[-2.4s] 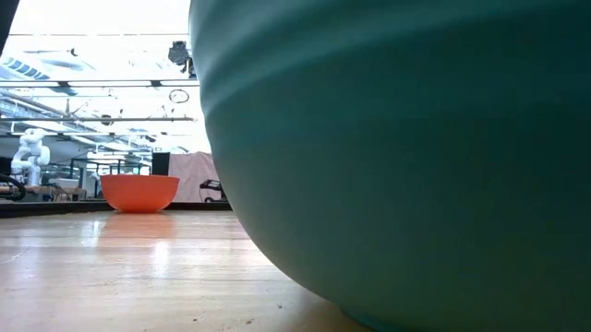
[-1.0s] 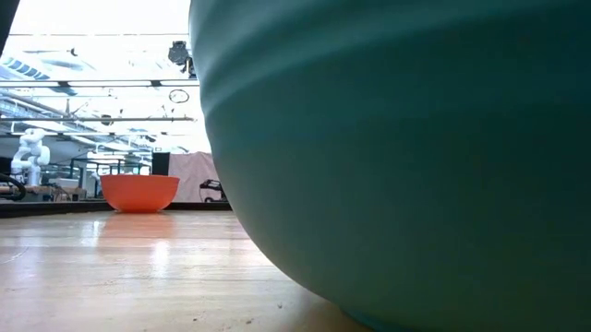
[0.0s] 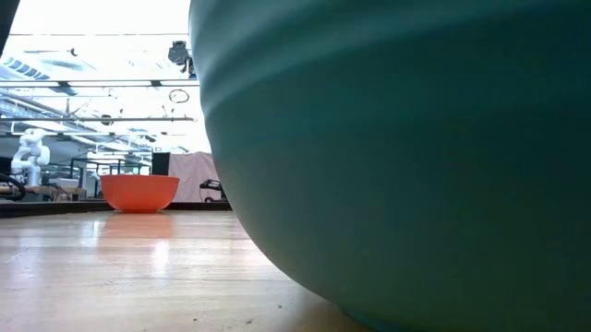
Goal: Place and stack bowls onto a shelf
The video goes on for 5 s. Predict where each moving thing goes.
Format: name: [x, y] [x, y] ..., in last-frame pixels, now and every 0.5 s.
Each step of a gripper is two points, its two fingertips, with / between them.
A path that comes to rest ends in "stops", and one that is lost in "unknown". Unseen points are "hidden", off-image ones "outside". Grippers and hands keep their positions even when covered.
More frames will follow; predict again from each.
robot's left gripper: outside outside [254, 17]/[258, 18] [232, 83]/[237, 82] [238, 139]/[244, 138] [227, 169]/[233, 167] [232, 175]/[238, 174] [233, 179]/[240, 177] [235, 203]/[241, 201] [245, 179]/[251, 177] [213, 179]/[219, 179]
robot's right gripper: [434, 154]/[434, 154] [423, 117]/[423, 117] [439, 31]/[439, 31] outside outside outside outside outside outside stops

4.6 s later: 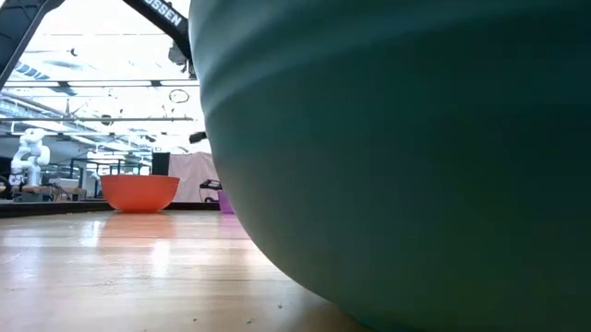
robot's left gripper: [238, 169]/[244, 168] [212, 184]/[218, 184] [216, 188]/[223, 188] [221, 203]/[225, 203] [227, 179]/[227, 179] [210, 90]/[210, 90] [253, 53]/[253, 53] [316, 36]/[316, 36] [362, 49]/[362, 49] [362, 36]/[362, 36] [354, 40]/[354, 40]
robot's right gripper: outside outside outside outside outside outside outside outside [458, 8]/[458, 8] [421, 25]/[423, 30] [406, 27]/[410, 33]

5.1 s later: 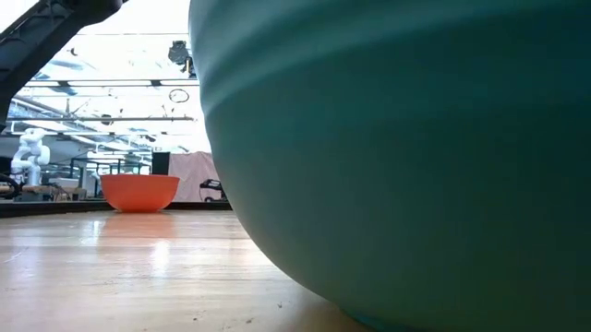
robot's left gripper: [353, 41]/[353, 41] [349, 39]/[349, 39] [358, 34]/[358, 34] [361, 33]/[365, 31] [358, 29]/[369, 27] [333, 3]/[343, 1] [306, 0]/[316, 0] [302, 6]/[311, 7] [301, 8]/[311, 9] [300, 9]/[310, 10] [298, 11]/[307, 13]
robot's right gripper: [405, 27]/[409, 32] [389, 42]/[394, 47] [396, 46]/[402, 49] [400, 54]/[400, 54] [405, 57]/[405, 57] [433, 79]/[433, 79] [447, 126]/[447, 126] [453, 160]/[453, 160] [452, 170]/[452, 170] [439, 150]/[447, 151] [395, 134]/[399, 139]

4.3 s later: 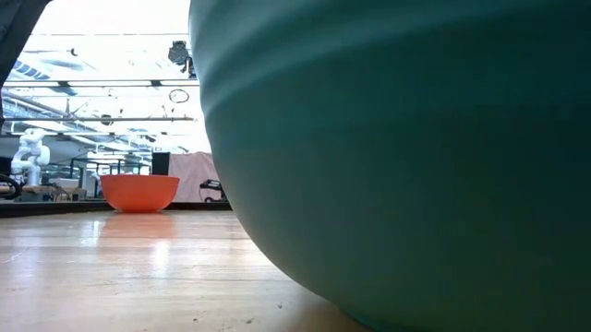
robot's left gripper: [301, 8]/[311, 9] [298, 11]/[308, 12] [298, 12]/[307, 13] [298, 12]/[307, 13] [298, 12]/[307, 13] [298, 12]/[307, 13] [298, 12]/[307, 13] [296, 18]/[305, 20] [294, 23]/[303, 25] [310, 21]/[318, 21] [338, 26]/[344, 26]
robot's right gripper: [446, 160]/[451, 160] [401, 124]/[407, 129] [392, 152]/[395, 155] [416, 179]/[419, 180] [414, 154]/[418, 155] [423, 114]/[428, 115] [442, 91]/[449, 93] [476, 86]/[485, 87] [495, 80]/[504, 81] [495, 74]/[504, 75] [498, 53]/[504, 57]

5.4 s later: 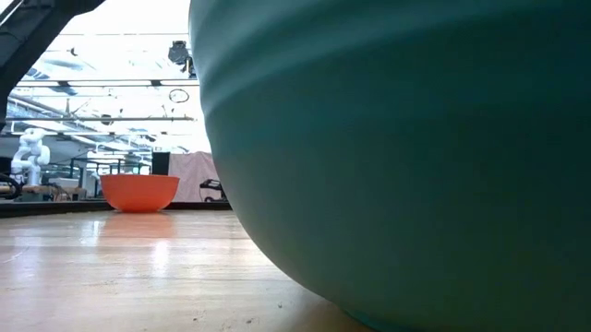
robot's left gripper: [368, 31]/[374, 32] [371, 25]/[377, 26] [369, 30]/[375, 31] [369, 30]/[375, 31] [367, 35]/[373, 36] [360, 43]/[366, 44] [371, 56]/[374, 56] [395, 71]/[399, 72] [398, 77]/[403, 77] stops
robot's right gripper: [510, 54]/[518, 57] [552, 71]/[566, 73] [546, 82]/[562, 83] [532, 105]/[546, 106] [471, 124]/[480, 127] [465, 131]/[473, 133] [464, 125]/[472, 127] [467, 99]/[475, 102] [514, 110]/[527, 111] [541, 131]/[557, 131] [530, 148]/[545, 148]

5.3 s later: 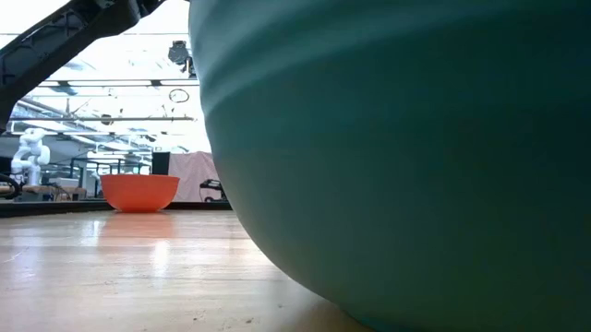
robot's left gripper: [397, 80]/[402, 79] [397, 80]/[402, 79] [397, 80]/[402, 79] [397, 79]/[402, 79] [397, 79]/[402, 78] [397, 79]/[402, 78] [397, 79]/[402, 78] [397, 79]/[402, 79] [398, 78]/[402, 78] [394, 70]/[399, 70] [380, 51]/[386, 51]
robot's right gripper: [500, 163]/[513, 165] [505, 167]/[517, 168] [518, 153]/[531, 154] [540, 163]/[556, 164] [540, 164]/[555, 165] [537, 180]/[552, 182] [533, 203]/[547, 207] [532, 199]/[533, 199] [537, 157]/[538, 158] [505, 98]/[505, 98] [470, 85]/[471, 85]

